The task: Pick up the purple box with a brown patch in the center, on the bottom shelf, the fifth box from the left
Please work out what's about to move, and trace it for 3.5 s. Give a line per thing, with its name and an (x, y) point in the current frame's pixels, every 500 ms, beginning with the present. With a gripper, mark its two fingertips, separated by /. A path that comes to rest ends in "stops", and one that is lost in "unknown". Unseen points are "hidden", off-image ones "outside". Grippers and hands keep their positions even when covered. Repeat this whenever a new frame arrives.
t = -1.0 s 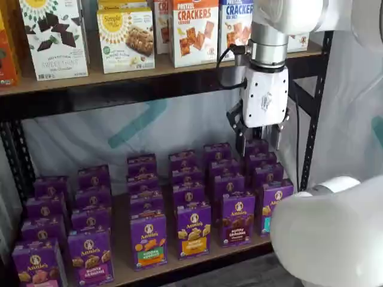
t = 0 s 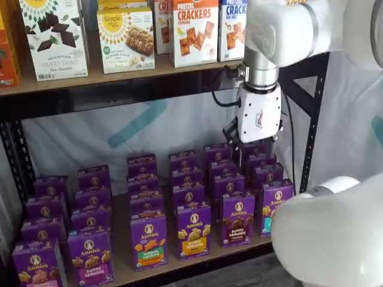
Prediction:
robot gripper: (239, 167)/(271, 161) (230, 189)/(261, 185) (226, 206)/(256, 202) (222, 222)/(251, 217) (222, 227)/(251, 222) (225, 227)/(253, 222) (227, 224)/(254, 219) (224, 218)/(251, 213)

